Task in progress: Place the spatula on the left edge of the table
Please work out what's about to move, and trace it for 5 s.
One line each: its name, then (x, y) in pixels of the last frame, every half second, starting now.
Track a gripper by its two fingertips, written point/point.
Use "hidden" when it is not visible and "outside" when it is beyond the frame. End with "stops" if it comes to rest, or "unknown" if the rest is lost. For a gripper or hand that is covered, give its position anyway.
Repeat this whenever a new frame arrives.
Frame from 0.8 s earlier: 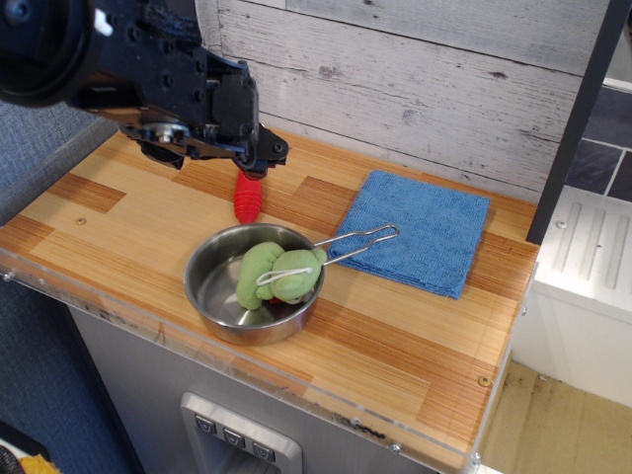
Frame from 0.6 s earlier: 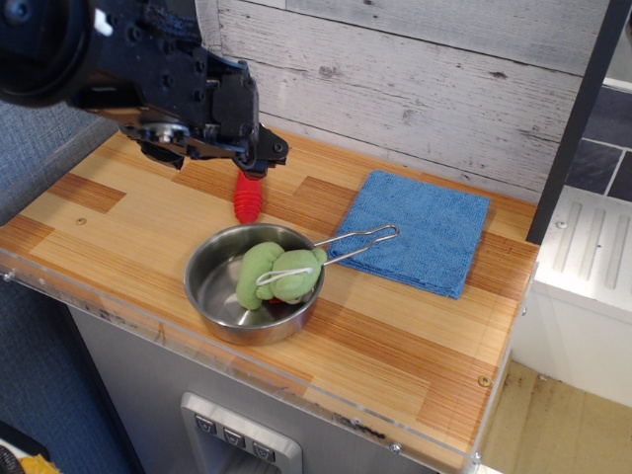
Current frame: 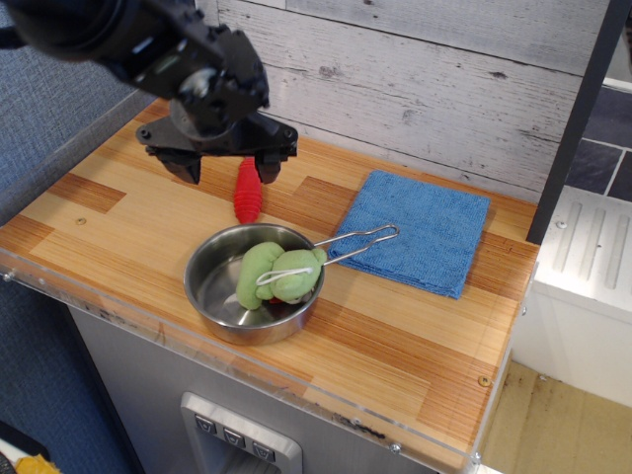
red-handled metal spoon: (250, 176) (250, 176) (250, 176) (250, 176) (243, 171) (224, 159) (206, 147) (183, 138) (140, 143) (119, 159) (123, 169)
black robot gripper: (193, 183)/(269, 182) (213, 176)/(282, 172) (214, 185)/(277, 183) (215, 195)/(272, 195) (209, 197)/(259, 198) (194, 187)/(233, 191) (178, 177)/(207, 184) (157, 171)/(176, 179) (110, 176)/(129, 184) (88, 182)/(109, 192) (87, 171)/(119, 187)

